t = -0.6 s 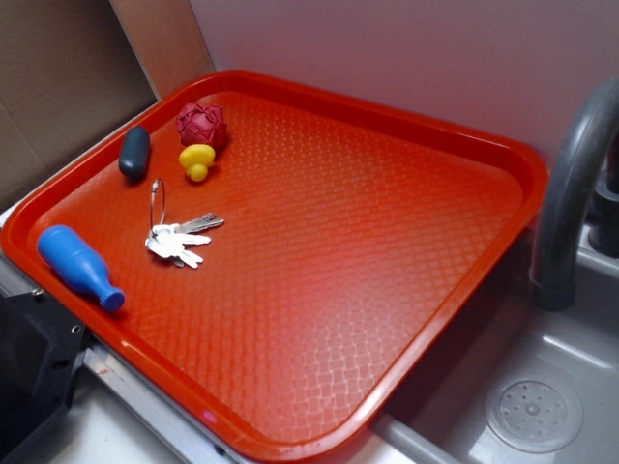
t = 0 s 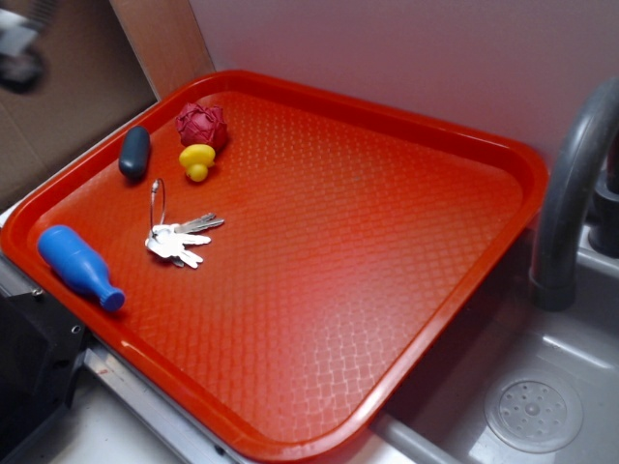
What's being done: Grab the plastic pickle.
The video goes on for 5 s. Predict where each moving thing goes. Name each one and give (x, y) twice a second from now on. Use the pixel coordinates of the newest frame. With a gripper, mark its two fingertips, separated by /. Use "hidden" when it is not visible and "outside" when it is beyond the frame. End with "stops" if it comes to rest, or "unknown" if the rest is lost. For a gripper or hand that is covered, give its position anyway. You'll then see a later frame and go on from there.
dark green plastic pickle: (134, 153) (134, 153) (134, 153) (134, 153) (134, 153) (134, 153) (144, 148) (165, 136) (161, 143) (130, 148) (85, 46)
crumpled red paper ball: (201, 127) (201, 127) (201, 127) (201, 127) (201, 127) (209, 128) (222, 128) (234, 123) (239, 119) stops
yellow rubber duck: (197, 161) (197, 161) (197, 161) (197, 161) (197, 161) (197, 161) (197, 161) (198, 162) (194, 176) (185, 202) (184, 204)
robot's right gripper: outside (68, 105)/(135, 112) (78, 125)/(147, 128) (85, 134)/(151, 134) (82, 141)/(143, 135) (83, 134)/(145, 127) (115, 148)/(176, 144) (150, 157)/(191, 154) (156, 156)/(193, 155) (133, 162)/(171, 165) (100, 69)/(137, 79)

